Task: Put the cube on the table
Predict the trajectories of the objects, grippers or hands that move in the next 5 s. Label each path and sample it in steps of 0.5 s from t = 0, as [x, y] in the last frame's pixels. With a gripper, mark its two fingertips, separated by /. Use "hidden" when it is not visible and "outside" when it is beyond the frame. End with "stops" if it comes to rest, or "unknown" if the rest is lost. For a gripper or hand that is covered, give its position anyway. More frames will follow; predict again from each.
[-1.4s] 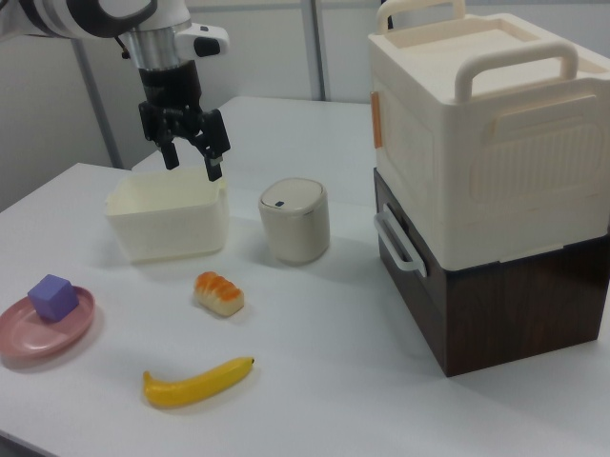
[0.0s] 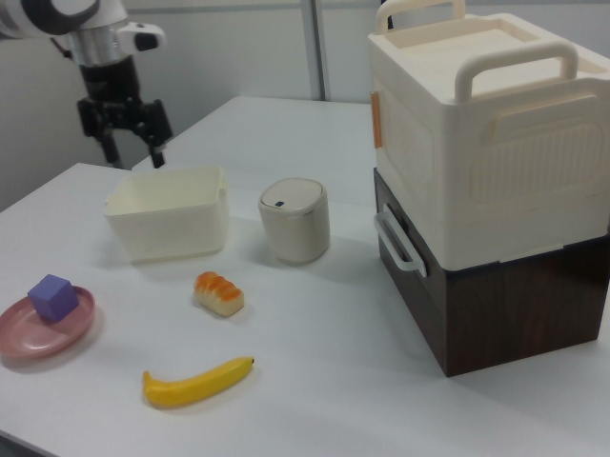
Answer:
purple cube: [53, 298] [53, 298] [53, 298] [53, 298] [54, 299] [56, 299] [56, 300] [56, 301] [59, 302] [103, 306] [146, 310]
gripper: [158, 166]/[116, 162] [110, 187]/[69, 180] [84, 225]/[49, 215] [66, 266]/[32, 258] [68, 294]/[34, 288] [63, 295]/[30, 288] [60, 287]/[28, 280] [61, 292]/[28, 285] [59, 296]/[41, 293] [76, 274]/[56, 272] [155, 266]/[131, 265]

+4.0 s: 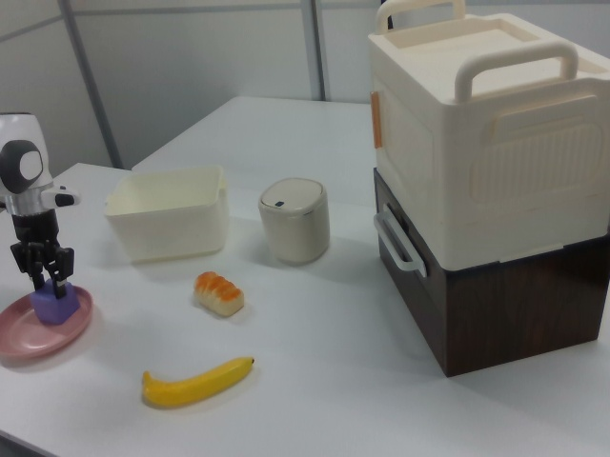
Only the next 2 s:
purple cube: [55, 302] [99, 306] [142, 310] [175, 313] [175, 313]
gripper: [60, 297]/[41, 293] [70, 276]/[50, 274] [150, 267]/[127, 266] [186, 240]/[149, 237] [211, 194]/[173, 188]

